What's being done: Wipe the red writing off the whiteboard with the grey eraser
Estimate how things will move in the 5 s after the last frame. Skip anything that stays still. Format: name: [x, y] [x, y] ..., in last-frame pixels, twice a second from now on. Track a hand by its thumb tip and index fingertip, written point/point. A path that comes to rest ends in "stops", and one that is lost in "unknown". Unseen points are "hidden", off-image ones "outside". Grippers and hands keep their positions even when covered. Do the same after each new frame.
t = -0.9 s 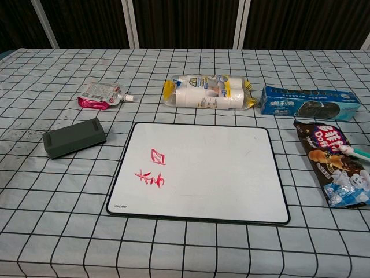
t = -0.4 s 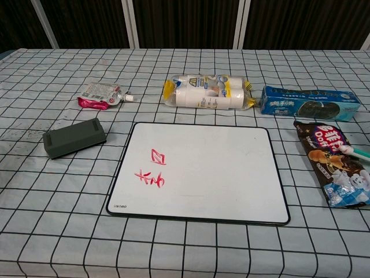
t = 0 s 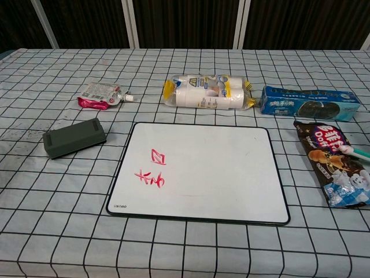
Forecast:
grey eraser: [75, 138] [75, 138] [75, 138] [75, 138] [75, 138] [75, 138] [75, 138] [74, 137] [73, 136] [81, 117] [110, 97]
five-fingered robot hand: outside outside outside [12, 131]/[24, 85] [45, 149]/[56, 111] [55, 150]/[64, 118] [64, 151]/[69, 125] [64, 152]/[68, 127] [62, 149]/[67, 126] [69, 131]/[74, 107] [96, 110]/[103, 86]

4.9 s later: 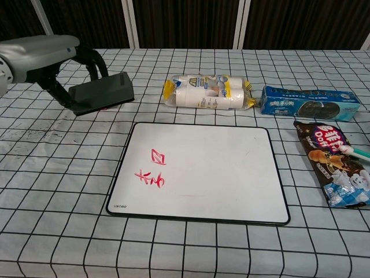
grey eraser: [102, 94] [141, 109] [156, 129] [157, 140] [155, 156] [153, 177] [156, 184] [149, 157] [133, 132] [90, 128] [69, 131]
five-fingered robot hand: [88, 108]/[95, 83] [127, 120]/[138, 98] [142, 138]/[153, 118] [144, 149]/[156, 127] [141, 167]/[156, 143] [139, 188]/[156, 163] [141, 194]/[159, 169] [138, 168]/[150, 144] [123, 143]/[133, 120] [79, 139]/[91, 117] [58, 144]/[74, 119]

